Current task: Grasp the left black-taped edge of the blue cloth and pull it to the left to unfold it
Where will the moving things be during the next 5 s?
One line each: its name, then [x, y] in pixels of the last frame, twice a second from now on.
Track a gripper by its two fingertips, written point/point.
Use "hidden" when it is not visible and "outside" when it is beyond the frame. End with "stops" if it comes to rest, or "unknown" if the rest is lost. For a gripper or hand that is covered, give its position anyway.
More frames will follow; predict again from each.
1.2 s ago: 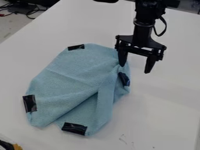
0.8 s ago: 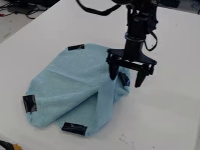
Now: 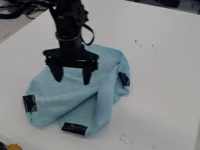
blue cloth with black tape: [79, 88] [79, 88] [79, 88] [79, 88] [82, 85] [73, 90] [64, 95] [56, 98] [55, 99] stops
black robot gripper: [59, 82]/[86, 85] [37, 87]/[63, 90] [30, 106]/[54, 107] [35, 110]/[51, 112] [45, 103]/[51, 105] [32, 105]/[41, 105] [20, 106]/[30, 106] [9, 103]/[24, 103] [10, 79]/[33, 84] [28, 64]/[53, 72] [43, 69]/[67, 75]

